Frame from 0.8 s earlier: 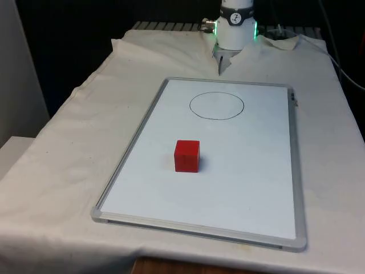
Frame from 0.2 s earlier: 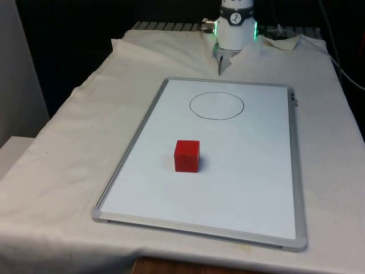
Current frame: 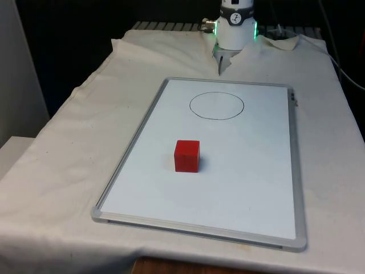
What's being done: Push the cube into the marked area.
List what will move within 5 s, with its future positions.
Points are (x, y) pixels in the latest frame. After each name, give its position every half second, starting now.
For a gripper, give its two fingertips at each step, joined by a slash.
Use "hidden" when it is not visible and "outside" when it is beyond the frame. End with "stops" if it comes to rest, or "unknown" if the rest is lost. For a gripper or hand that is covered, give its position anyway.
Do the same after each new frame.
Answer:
red cube: (187, 156) (187, 156) (187, 156) (187, 156) (187, 156) (187, 155) (187, 154) (187, 154) (191, 144) (197, 131) (202, 119)
black robot gripper: (233, 3)/(237, 3) (229, 25)/(233, 25) (225, 53)/(228, 53) (212, 91)/(215, 91) (199, 127)/(203, 127) (190, 150)/(194, 150) (184, 160)/(188, 161) (178, 171)/(181, 171) (184, 156)/(188, 156) (190, 144)/(194, 145) (197, 133)/(200, 134)

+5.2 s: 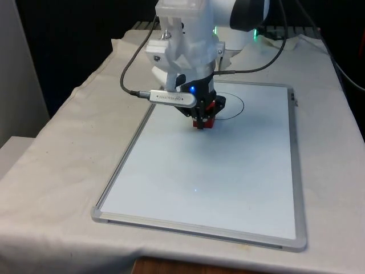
red cube: (204, 115) (204, 110) (204, 106) (204, 104) (204, 104) (204, 104) (204, 104) (204, 104) (210, 102) stops
black robot gripper: (199, 128)/(202, 129) (190, 120)/(193, 121) (184, 110)/(187, 111) (187, 97)/(190, 98) (185, 94)/(187, 95) (180, 93)/(183, 94) (178, 102)/(181, 103) (185, 106)/(188, 106) (194, 99)/(197, 100) (191, 100)/(194, 101) (183, 102)/(186, 102)

